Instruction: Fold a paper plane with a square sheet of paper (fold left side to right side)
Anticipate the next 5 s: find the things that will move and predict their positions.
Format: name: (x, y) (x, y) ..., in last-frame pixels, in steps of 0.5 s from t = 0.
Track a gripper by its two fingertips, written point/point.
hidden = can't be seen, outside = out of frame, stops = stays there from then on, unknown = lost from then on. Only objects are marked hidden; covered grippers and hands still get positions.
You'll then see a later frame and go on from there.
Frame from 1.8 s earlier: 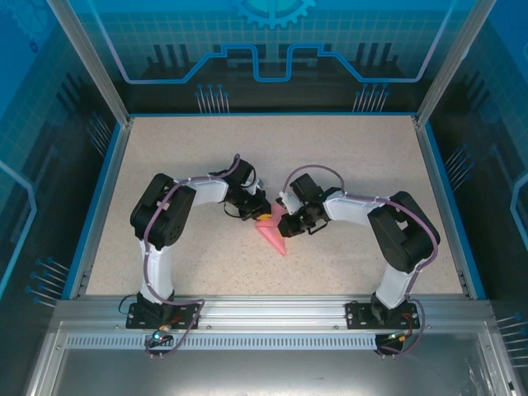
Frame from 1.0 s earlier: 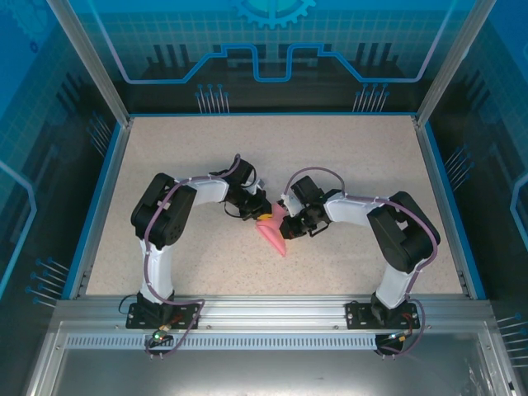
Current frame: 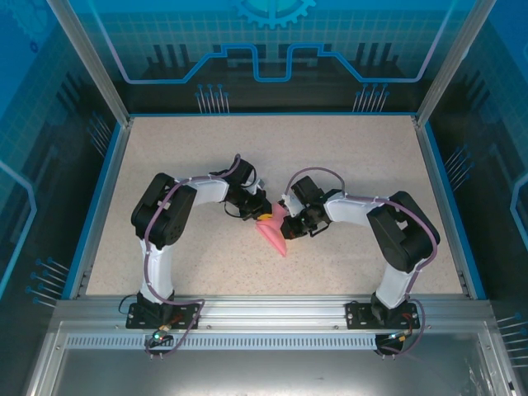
robot's left gripper: (271, 217)/(271, 217) (270, 217)/(274, 215) (261, 206)/(265, 205) (272, 229)/(275, 228) (269, 236)/(271, 235) stops
robot's right gripper: (284, 235)/(284, 235) (284, 236)/(284, 236) (283, 236)/(283, 236) (283, 236)/(283, 236) (283, 236)/(283, 236) (283, 235)/(283, 235) (280, 230)/(284, 229) (274, 252)/(277, 252) (276, 255)/(279, 255) stops

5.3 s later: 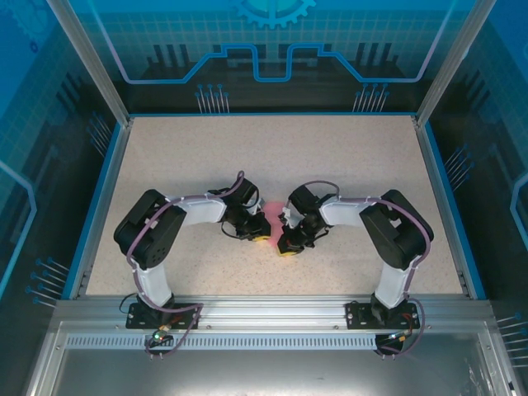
robot's left gripper: (266, 238)/(269, 237) (275, 240)/(276, 239) (277, 246)/(277, 246) (274, 245)/(274, 245) (255, 230)/(255, 230) (266, 225)/(267, 225) (273, 236)/(274, 236) (274, 237)/(274, 237) (274, 237)/(276, 237) (253, 215)/(266, 212) (249, 231)/(263, 224)
robot's right gripper: (281, 255)/(281, 255) (283, 254)/(283, 254) (283, 255)/(283, 255) (284, 255)/(284, 255) (284, 255)/(284, 255) (284, 255)/(284, 255) (284, 255)/(284, 255) (287, 256)/(287, 256) (300, 262)/(300, 262) (287, 237)/(296, 236) (282, 230)/(284, 229)

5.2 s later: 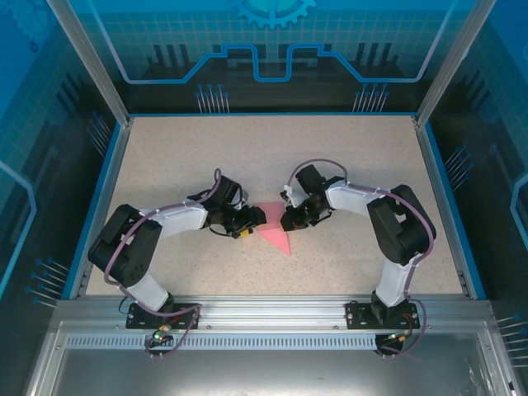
robot's left gripper: (252, 231)/(265, 224) (257, 235)/(268, 230) (263, 229)/(268, 226) (267, 222)/(271, 220) (266, 224)/(269, 221) (264, 224)/(269, 221) (256, 218)/(267, 210) (243, 221)/(252, 215) (256, 231)/(264, 225) (265, 230)/(274, 225) (266, 229)/(276, 224)
robot's right gripper: (283, 229)/(284, 229) (284, 229)/(285, 229) (288, 221)/(297, 219) (280, 251)/(289, 243) (280, 251)/(287, 244) (283, 248)/(286, 246) stops

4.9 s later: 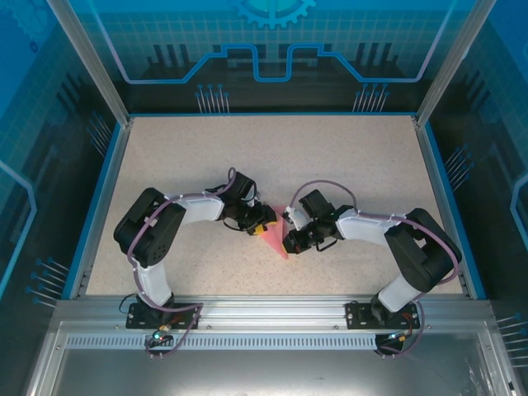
robot's right gripper: (284, 249)/(284, 248) (283, 240)/(289, 239) (280, 226)/(287, 227) (284, 229)/(284, 229) stops

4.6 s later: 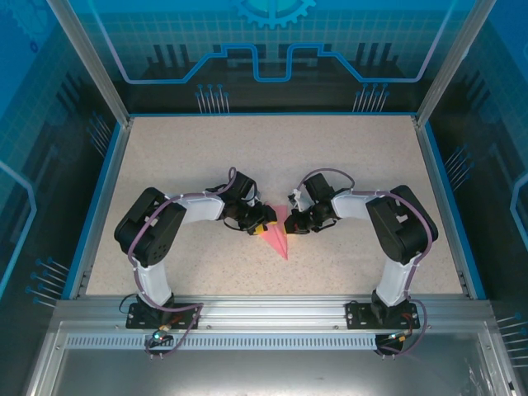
robot's right gripper: (285, 232)/(285, 232) (285, 231)/(285, 231) (285, 231)/(285, 231) (285, 232)/(285, 232) (285, 232)/(285, 232) (286, 232)/(286, 232) (285, 232)/(285, 232) (286, 232)/(286, 232) (285, 232)/(285, 232) (284, 225)/(288, 225) (275, 249)/(278, 249)

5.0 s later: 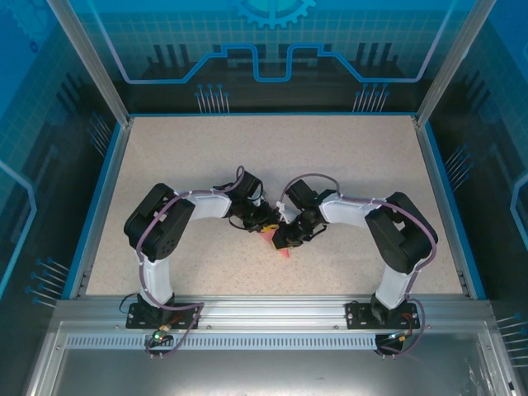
robot's left gripper: (273, 228)/(276, 227) (273, 228)/(276, 227) (273, 228)/(276, 227) (273, 229)/(276, 227) (274, 230)/(277, 228) (274, 230)/(277, 228) (274, 230)/(277, 228) (274, 230)/(277, 228) (270, 227)/(273, 226) (278, 238)/(280, 236) (277, 240)/(279, 239)
robot's right gripper: (275, 249)/(277, 249) (278, 253)/(280, 253) (279, 255)/(281, 254) (280, 256)/(281, 256) (283, 262)/(284, 262) (294, 256)/(294, 256) (284, 245)/(284, 245) (287, 249)/(287, 249) stops

